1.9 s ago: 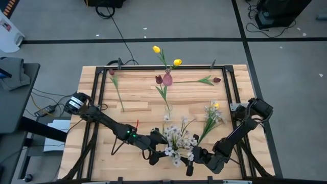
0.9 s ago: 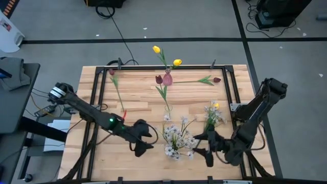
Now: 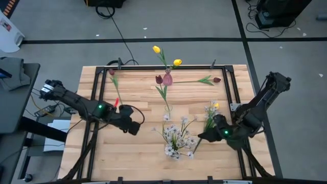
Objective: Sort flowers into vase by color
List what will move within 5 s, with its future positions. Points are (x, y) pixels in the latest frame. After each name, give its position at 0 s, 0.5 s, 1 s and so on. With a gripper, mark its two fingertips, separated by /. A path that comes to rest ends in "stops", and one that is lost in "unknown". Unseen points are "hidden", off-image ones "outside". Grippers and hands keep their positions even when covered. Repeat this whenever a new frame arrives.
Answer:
white flower bunch: (209, 124) (209, 124) (209, 124) (208, 124) (208, 123) (207, 118) (207, 110) (207, 102) (208, 106) (211, 112) (216, 117)
robot's left gripper: (131, 125)/(139, 129) (132, 119)/(141, 122) (134, 120)/(142, 123) (134, 121)/(142, 125) (134, 122)/(142, 126) (134, 122)/(142, 126) (134, 122)/(142, 127) (134, 123)/(142, 128) (142, 123)/(149, 127) (151, 143)/(157, 146) (156, 160)/(163, 162)
robot's right gripper: (198, 136)/(203, 135) (203, 124)/(211, 126) (202, 128)/(210, 131) (205, 133)/(213, 136) (200, 129)/(207, 132) (200, 132)/(206, 134) (199, 130)/(200, 131) (202, 115)/(203, 115) (204, 108)/(204, 108) (215, 129)/(215, 129) (208, 129)/(208, 128)

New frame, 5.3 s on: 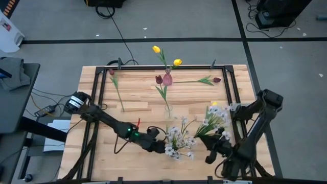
white flower bunch: (214, 123) (211, 130) (207, 134) (204, 138) (203, 139) (201, 141) (200, 142) (195, 145) (189, 149) (185, 152) (184, 155)
robot's right gripper: (199, 134)/(199, 134) (196, 140)/(196, 139) (191, 142)/(191, 142) (189, 144)/(189, 144) (188, 146)/(188, 146) (186, 147)/(186, 147) (185, 145)/(185, 145) (181, 147)/(182, 147) (177, 153)/(177, 153) (175, 155)/(175, 155) (174, 157)/(176, 152)

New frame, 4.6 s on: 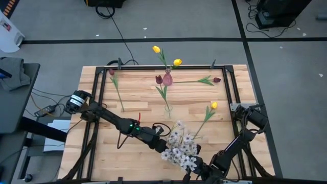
robot's left gripper: (166, 149)/(171, 152) (166, 149)/(171, 151) (165, 147)/(170, 150) (154, 146)/(160, 150) (129, 130)/(135, 137) (126, 106)/(132, 109) (114, 82)/(120, 81) (102, 84)/(111, 82) (107, 85)/(114, 84) (111, 82)/(118, 81) (113, 84)/(120, 82)
robot's right gripper: (175, 156)/(175, 156) (174, 159)/(176, 152) (176, 167)/(179, 156) (188, 169)/(192, 155) (205, 167)/(206, 152) (214, 143)/(215, 129) (209, 99)/(217, 90) (204, 78)/(213, 74) (194, 77)/(202, 71) (190, 75)/(198, 69) (191, 73)/(199, 67)

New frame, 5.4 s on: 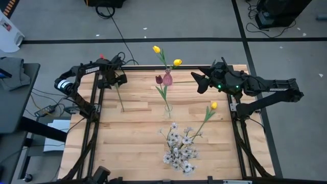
dark red tulip: (117, 88) (117, 88) (117, 88) (117, 89) (118, 89) (118, 89) (118, 90) (119, 90) (119, 90) (121, 81) (124, 70)
robot's left gripper: (112, 89)/(119, 87) (114, 88)/(121, 86) (114, 91)/(120, 89) (118, 90)/(118, 90) (118, 89)/(119, 89) (115, 89)/(119, 88) (117, 90)/(120, 89) (118, 91)/(121, 91) (119, 91)/(119, 91) (121, 84)/(121, 84) (124, 70)/(124, 70)

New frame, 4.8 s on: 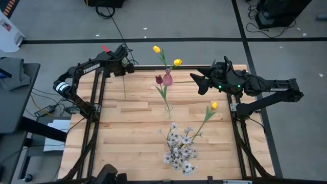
dark red tulip: (123, 74) (126, 65) (130, 55) (137, 45) (144, 35) (151, 31) (137, 45) (125, 60) (141, 82) (153, 90) (160, 87)
robot's left gripper: (123, 76)/(123, 76) (125, 64)/(125, 64) (129, 56)/(129, 56) (129, 37)/(129, 37) (136, 21)/(136, 21) (152, 45)/(152, 45) (139, 57)/(139, 57) (127, 68)/(127, 68) (147, 90)/(147, 90) (160, 97)/(160, 97) (163, 91)/(163, 91)
robot's right gripper: (190, 74)/(197, 68) (190, 74)/(197, 68) (190, 74)/(197, 68) (190, 75)/(197, 69) (194, 72)/(202, 66) (206, 66)/(215, 62) (213, 61)/(222, 59) (212, 61)/(221, 59) (212, 61)/(220, 60) (206, 63)/(215, 62) (205, 64)/(215, 62)

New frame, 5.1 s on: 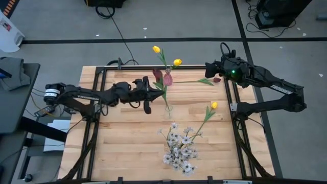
dark red tulip: (161, 86) (165, 90) (168, 94) stops
yellow tulip: (206, 120) (206, 120) (206, 120) (206, 120) (206, 120) (206, 120) (206, 120) (206, 120) (206, 121) (205, 118) (203, 112)
robot's left gripper: (164, 92)/(164, 92) (169, 95)/(169, 95) (170, 99)/(170, 99) (169, 98)/(169, 101) (166, 99)/(168, 108) (143, 99)/(148, 106) (112, 103)/(122, 107) (111, 101)/(120, 106) (111, 101)/(120, 107) (111, 102)/(120, 107) (127, 97)/(134, 102)
robot's right gripper: (205, 64)/(215, 62) (205, 64)/(215, 62) (205, 65)/(214, 63) (204, 67)/(213, 64) (207, 73)/(215, 68) (209, 77)/(218, 74) (211, 111)/(221, 114) (204, 113)/(212, 119) (204, 116)/(211, 121) (207, 118)/(208, 119) (206, 101)/(206, 101)

